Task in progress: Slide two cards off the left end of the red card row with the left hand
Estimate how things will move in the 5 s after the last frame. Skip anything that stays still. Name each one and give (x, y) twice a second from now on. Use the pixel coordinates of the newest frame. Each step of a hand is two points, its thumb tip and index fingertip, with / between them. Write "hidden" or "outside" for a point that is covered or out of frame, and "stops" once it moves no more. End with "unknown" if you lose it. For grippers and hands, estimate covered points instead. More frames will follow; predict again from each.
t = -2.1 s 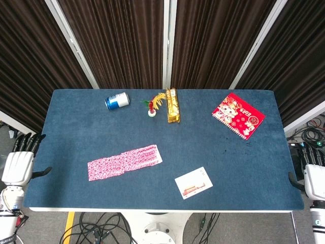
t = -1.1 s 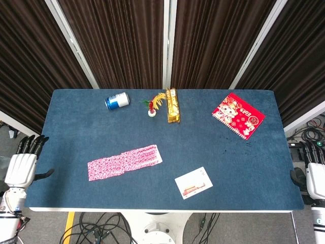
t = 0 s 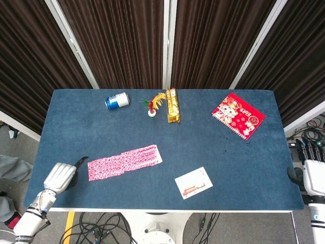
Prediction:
red patterned playing card: (94, 171) (94, 171) (94, 171) (93, 170) (90, 167) (90, 167) (90, 164) (89, 162) (88, 162) stops
left robot hand: (76, 175)/(87, 157) (83, 184)/(95, 167) (82, 184)/(94, 168) (80, 183)/(90, 167) (76, 177)/(85, 162) (78, 180)/(88, 166) (77, 177)/(87, 163) (74, 172)/(83, 157) (74, 169)/(83, 154) (76, 170)/(86, 154) (76, 178)/(87, 163)

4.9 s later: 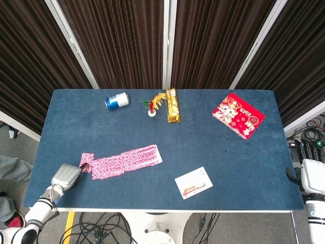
red patterned playing card: (86, 163) (86, 162) (86, 160) (87, 156) (88, 149) (90, 144) stops
red patterned playing card: (97, 169) (97, 169) (97, 169) (97, 169) (97, 169) (97, 169) (97, 169) (97, 169) (96, 169) (90, 168) (78, 163)
left robot hand: (77, 179)/(88, 164) (74, 175)/(84, 160) (75, 172)/(85, 158) (76, 168)/(85, 154) (78, 162)/(87, 147) (79, 157)/(87, 141) (82, 171)/(93, 154) (84, 185)/(96, 168) (86, 184)/(98, 167) (80, 184)/(91, 168) (69, 178)/(78, 163)

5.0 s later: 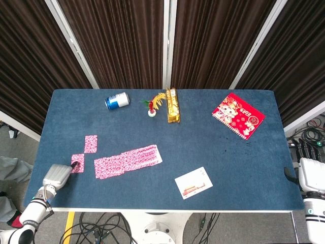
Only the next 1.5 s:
left robot hand: (69, 178)/(78, 163) (62, 174)/(69, 157) (62, 162)/(65, 142) (48, 150)/(35, 130)

